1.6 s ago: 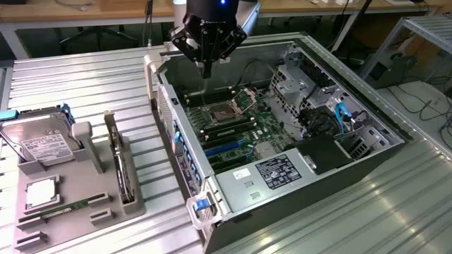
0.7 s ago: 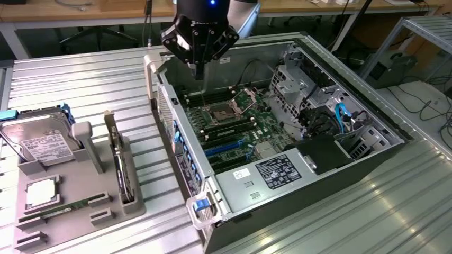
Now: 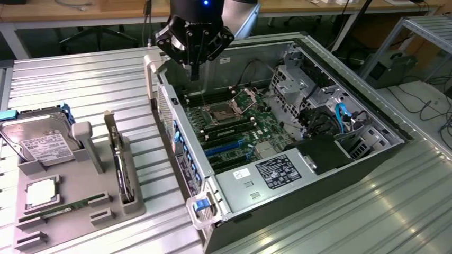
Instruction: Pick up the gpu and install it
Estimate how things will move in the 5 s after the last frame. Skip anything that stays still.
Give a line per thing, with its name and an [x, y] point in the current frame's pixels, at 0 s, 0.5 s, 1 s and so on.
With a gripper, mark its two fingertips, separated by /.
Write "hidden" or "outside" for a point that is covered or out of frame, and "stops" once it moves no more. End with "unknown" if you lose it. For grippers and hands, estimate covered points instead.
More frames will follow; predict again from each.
gripper: [193, 78]/[193, 78] [189, 78]/[189, 78] [185, 79]/[184, 79] [181, 80]/[181, 80] [177, 81]/[177, 81] [173, 83]/[173, 84] [166, 86]/[166, 86] [157, 90]/[156, 90] [147, 94]/[147, 94] [131, 100]/[131, 100] [117, 105]/[117, 105]

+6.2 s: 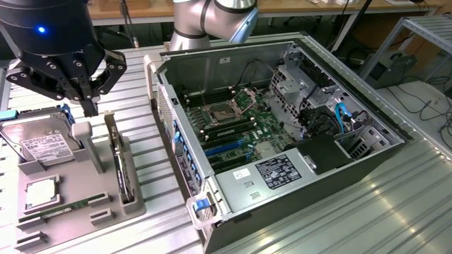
gripper: [93, 112]/[92, 112] [92, 112]/[92, 113] [92, 112]/[92, 113] [93, 112]/[92, 113] [101, 111]/[83, 114] [109, 109]/[73, 114] [113, 108]/[68, 116] [114, 111]/[70, 120] [116, 115]/[73, 124] [118, 119]/[75, 127] [123, 120]/[81, 128]

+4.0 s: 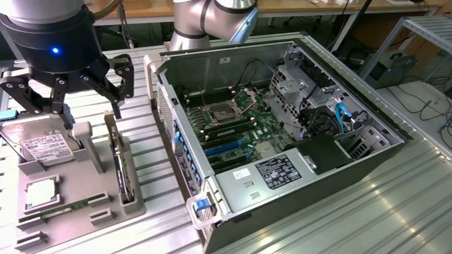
gripper: [116, 115]/[73, 124] [118, 119]/[75, 127] [123, 120]/[81, 128] [126, 121]/[85, 129] [127, 123]/[86, 131] [128, 125]/[88, 133] [129, 129]/[89, 137] [130, 133]/[91, 141] [132, 137]/[93, 146] [133, 142]/[95, 150] [134, 145]/[96, 153]

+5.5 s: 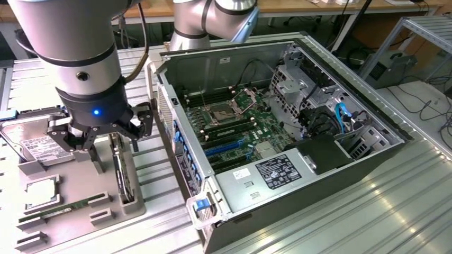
gripper: [134, 148]/[98, 157] [135, 153]/[99, 161] [136, 155]/[100, 164] [135, 158]/[101, 168] [136, 161]/[101, 171] [136, 163]/[102, 173] [137, 166]/[103, 176] [137, 168]/[105, 178] [138, 170]/[106, 180] [138, 171]/[106, 180] [135, 172]/[110, 180]

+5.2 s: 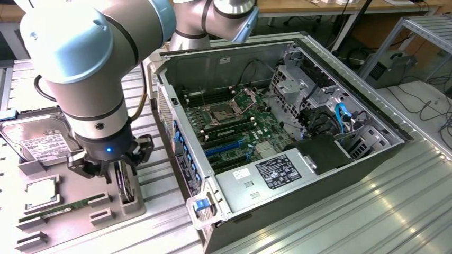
gripper: [134, 172]/[110, 180] [132, 171]/[112, 177] [132, 171]/[112, 177] [128, 173]/[116, 176] [128, 173]/[119, 176] [129, 173]/[120, 175] [129, 173]/[120, 175] [129, 173]/[120, 175] [129, 172]/[119, 174] [128, 169]/[118, 172] [127, 165]/[117, 168]

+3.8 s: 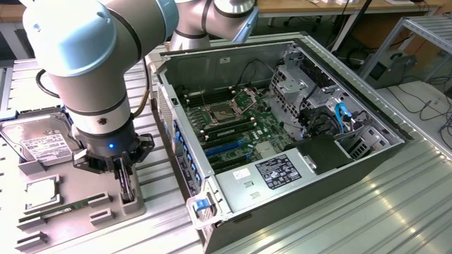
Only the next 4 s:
graphics card: [121, 165] [120, 162] [118, 159] [117, 156] [116, 152] [114, 147] [111, 140] [108, 132] [105, 122]
gripper: [129, 172]/[120, 175] [128, 170]/[119, 173] [127, 167]/[117, 169] [126, 163]/[116, 166] [124, 158]/[114, 161] [122, 152]/[112, 155] [120, 145]/[109, 148] [117, 138]/[106, 141] [113, 125]/[101, 128]

